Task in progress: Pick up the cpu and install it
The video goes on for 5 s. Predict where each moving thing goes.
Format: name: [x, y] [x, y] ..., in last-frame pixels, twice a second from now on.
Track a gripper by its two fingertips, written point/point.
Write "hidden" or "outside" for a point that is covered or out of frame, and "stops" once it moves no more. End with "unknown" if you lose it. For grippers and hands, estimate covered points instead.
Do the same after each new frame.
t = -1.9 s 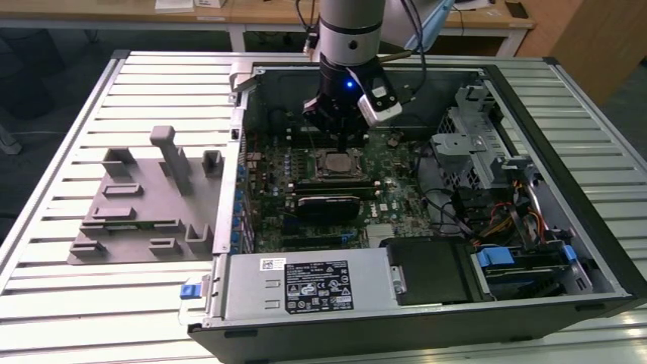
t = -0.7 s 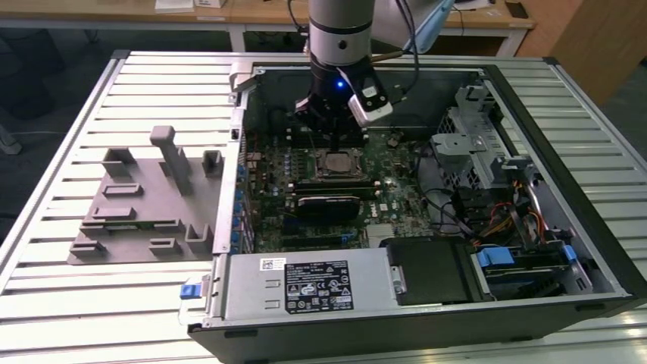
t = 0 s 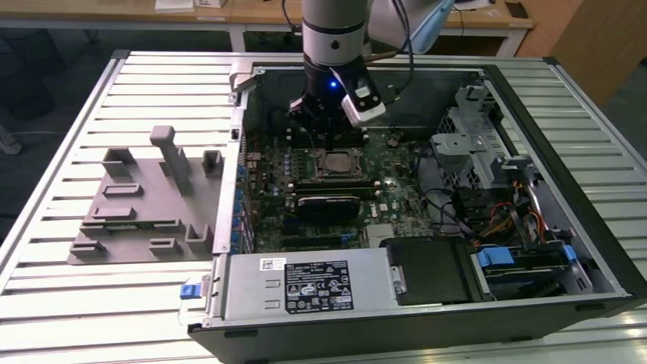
gripper: [328, 151]/[328, 151] [324, 151]/[324, 151] [320, 150]/[319, 150] [314, 150]/[314, 150] [310, 149]/[309, 149] [306, 148]/[306, 148] [303, 145]/[302, 145] [302, 139]/[302, 139] [301, 134]/[301, 134] [302, 133]/[302, 133] [307, 133]/[307, 133]

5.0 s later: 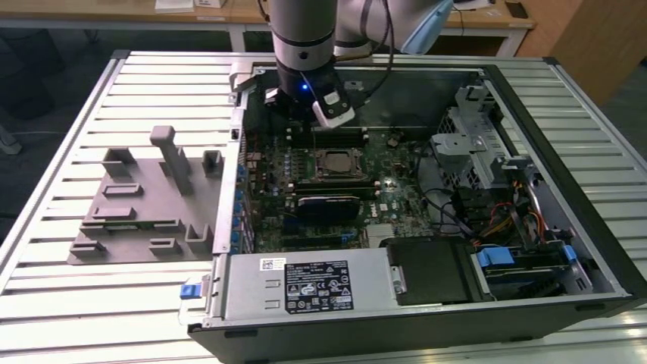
metal CPU socket lever: [313, 139] [318, 139] [323, 140] [327, 141] [332, 142] stops
gripper: [307, 133]/[307, 133] [313, 133]/[313, 133] [320, 133]/[319, 133] [326, 133]/[326, 133] [330, 133]/[330, 133] [334, 133]/[333, 133] [336, 135]/[335, 135] [336, 136]/[335, 136] [338, 137]/[337, 137] stops

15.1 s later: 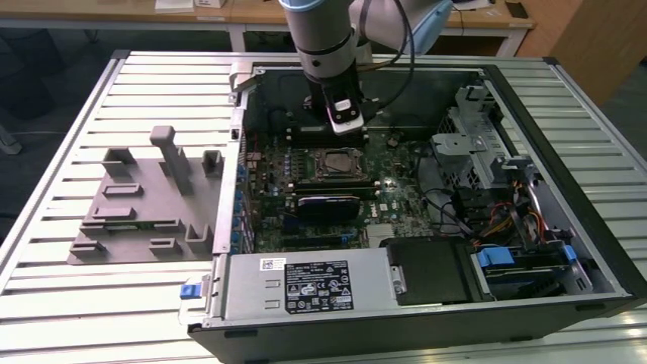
gripper: [345, 140]/[345, 139] [342, 143]/[342, 142] [340, 146]/[340, 146] [339, 148]/[339, 148] [340, 151]/[339, 150] [340, 154]/[340, 154] [341, 158]/[341, 158] [341, 162]/[341, 162] stops

